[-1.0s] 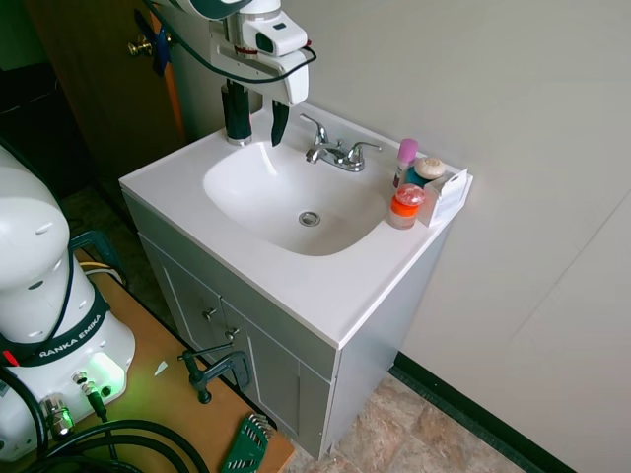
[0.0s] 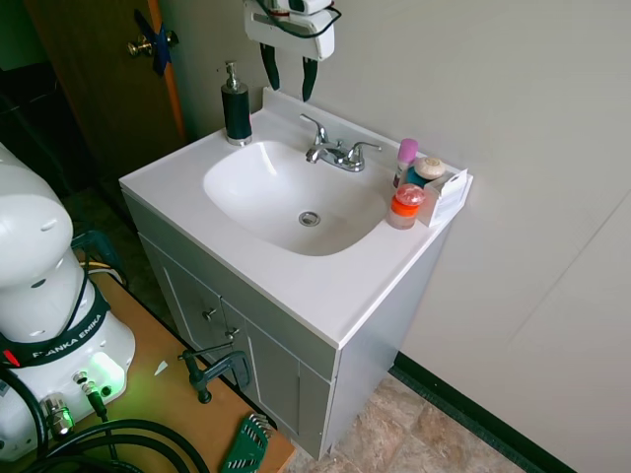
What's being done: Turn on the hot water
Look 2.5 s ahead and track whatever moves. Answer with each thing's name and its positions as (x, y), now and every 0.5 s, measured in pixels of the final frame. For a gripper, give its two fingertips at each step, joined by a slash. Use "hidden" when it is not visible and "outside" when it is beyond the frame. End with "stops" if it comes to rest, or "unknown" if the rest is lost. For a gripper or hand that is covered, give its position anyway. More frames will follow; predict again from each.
gripper: (305, 97)/(277, 86) (321, 91)/(295, 80) (316, 96)/(300, 89) (308, 105)/(304, 103) (307, 112)/(307, 112) (310, 124)/(308, 123)

